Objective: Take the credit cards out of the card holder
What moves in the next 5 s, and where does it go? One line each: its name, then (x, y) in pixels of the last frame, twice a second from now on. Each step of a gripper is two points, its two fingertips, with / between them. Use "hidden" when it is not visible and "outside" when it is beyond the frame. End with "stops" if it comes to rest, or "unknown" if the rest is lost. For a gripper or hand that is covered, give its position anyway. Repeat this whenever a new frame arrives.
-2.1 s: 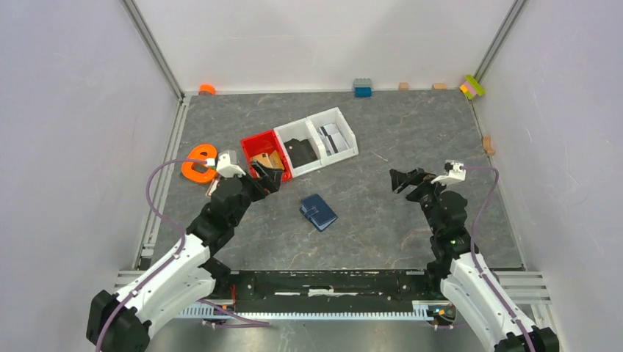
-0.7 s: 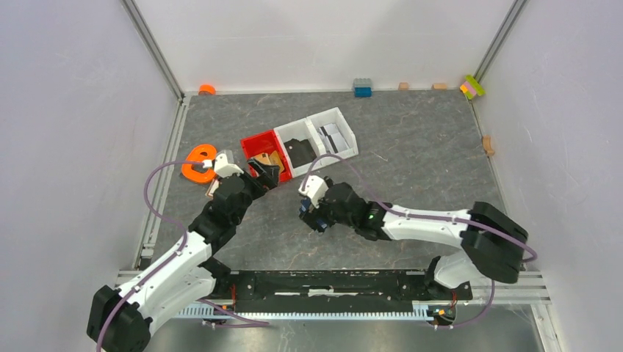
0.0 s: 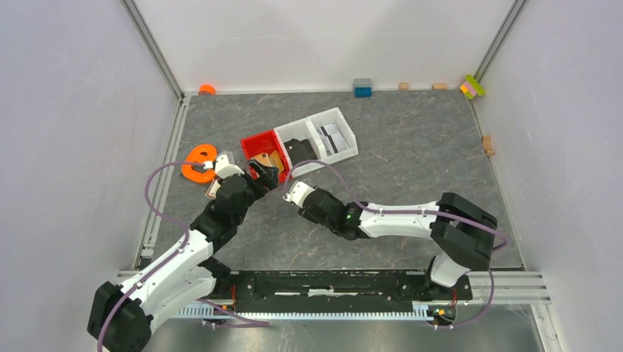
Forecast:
robot's left gripper: (255, 179)/(275, 168) (266, 183)/(285, 174) (292, 187)/(309, 183) (296, 191)/(307, 188) (295, 200)/(305, 197) (309, 203)/(318, 200) (313, 198)/(316, 197) (314, 197)/(317, 196) stops
robot's right gripper: (319, 210)/(327, 199) (334, 192)/(334, 192) (346, 191)/(346, 191) (348, 193)/(348, 193) (349, 194)/(349, 194) (347, 195)/(348, 195) (333, 197)/(350, 187) (322, 211)/(340, 196) (326, 204)/(343, 191) (318, 208)/(331, 196) (319, 206)/(329, 197)

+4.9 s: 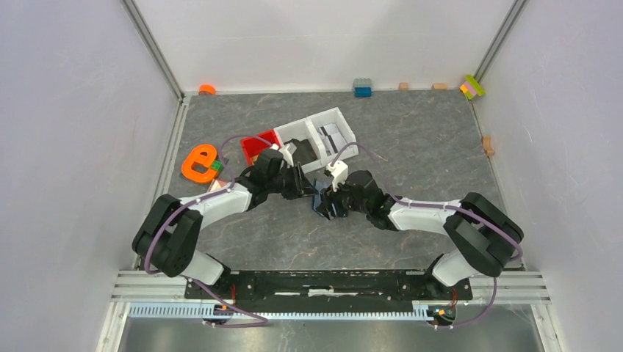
dark blue card holder: (326, 198) (326, 196) (326, 197) (327, 198) (328, 197) (328, 196) (325, 197) (330, 190) (334, 179) (333, 183) (335, 185)
robot's left gripper: (314, 193)/(317, 192) (313, 196)/(316, 195) (314, 198)/(314, 198) (314, 198)/(314, 198) (312, 197)/(312, 197) (311, 197)/(311, 197) (311, 198)/(312, 197) (304, 193)/(317, 191) (307, 182)/(318, 185) (316, 184)/(318, 186) (320, 187)/(320, 187)
robot's right gripper: (318, 207)/(329, 197) (317, 206)/(331, 194) (323, 207)/(334, 199) (324, 207)/(338, 196) (330, 196)/(352, 183) (337, 196)/(359, 185) (336, 200)/(339, 198) (340, 193)/(340, 193) (345, 185)/(345, 185) (342, 187)/(342, 187) (336, 193)/(343, 186)

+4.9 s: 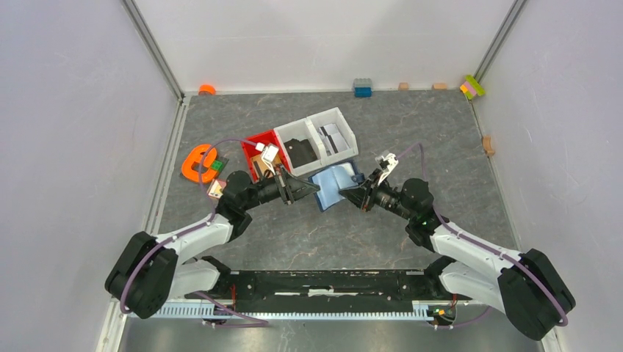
dark blue card holder: (335, 185) (335, 187) (334, 190) (332, 192) (332, 193) (334, 193) (335, 195) (333, 200) stops
robot's right gripper: (339, 191)/(341, 189) (331, 198)/(345, 185) (336, 192)/(352, 176) (323, 206)/(337, 189) (330, 197)/(336, 192) (338, 191)/(359, 180) (335, 193)/(353, 181) (321, 205)/(334, 194) (321, 204)/(334, 194) (324, 200)/(337, 191) (327, 199)/(348, 185)

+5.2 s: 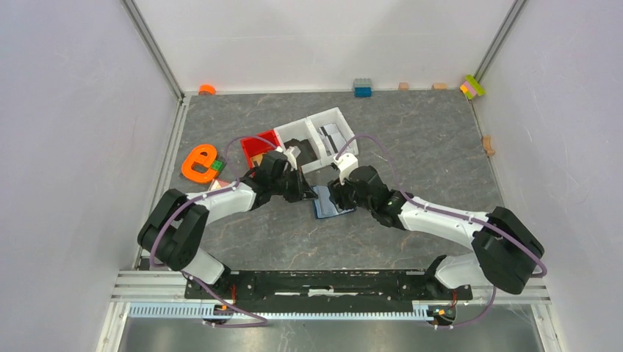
robot's right gripper: (331, 197)/(345, 188) (324, 207)/(342, 194) (324, 207)/(339, 195) (332, 201)/(345, 192) (321, 209)/(335, 195) (321, 210)/(336, 197) (320, 209)/(335, 194) (322, 211)/(337, 198) (329, 204)/(341, 194) (338, 197)/(339, 196) (336, 196)/(336, 196)

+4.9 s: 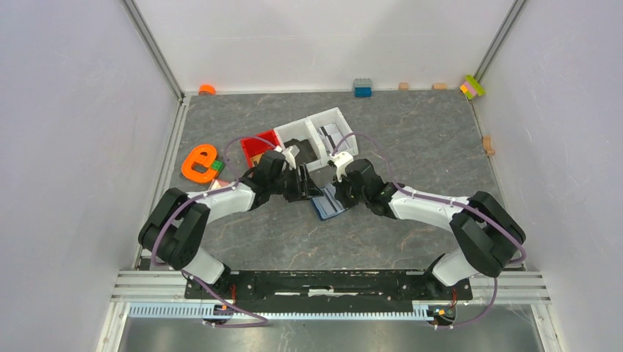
dark blue card holder: (330, 200) (333, 203) (332, 198) (330, 190) (327, 185) (327, 186) (326, 188) stops
white credit card with black stripe: (323, 204) (323, 206) (323, 201) (321, 194) stops
robot's left gripper: (312, 197)/(322, 194) (321, 200)/(321, 200) (322, 190)/(322, 190) (319, 188)/(319, 188) (314, 185)/(314, 185) (316, 184)/(316, 184) (307, 184)/(313, 184) (297, 179)/(302, 179) (318, 188)/(321, 189) (325, 189)/(327, 190) (326, 189)/(326, 189)
robot's right gripper: (337, 196)/(337, 196) (335, 198)/(335, 197) (339, 191)/(361, 181) (343, 189)/(362, 179) (338, 193)/(353, 182) (340, 191)/(345, 185) (342, 189)/(342, 189) (344, 190)/(344, 190) (341, 192)/(341, 192) stops

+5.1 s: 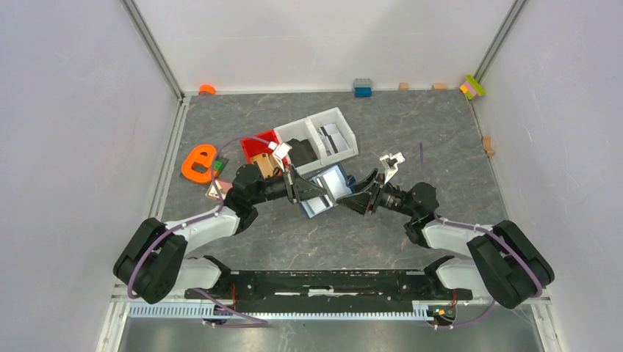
dark blue card holder: (325, 191) (330, 190) (333, 189) (338, 188) (347, 184) (359, 184) (378, 175) stops
white credit card with black stripe: (317, 194) (323, 194) (324, 193) (326, 191) (328, 185) (328, 182) (337, 155) (333, 143) (328, 140) stops
robot's left gripper: (326, 190)/(326, 190) (328, 190)/(328, 190) (329, 192)/(329, 192) (327, 193)/(327, 193) (321, 186)/(321, 186) (322, 186)/(322, 186) (334, 157)/(334, 157) (336, 139)/(336, 139) (326, 141)/(326, 141) (316, 142)/(316, 142) (324, 140)/(324, 140)
robot's right gripper: (337, 199)/(338, 192) (341, 193)/(343, 190) (345, 192)/(346, 192) (349, 190)/(349, 190) (361, 186)/(361, 186) (368, 186)/(369, 186) (385, 179)/(385, 179) stops

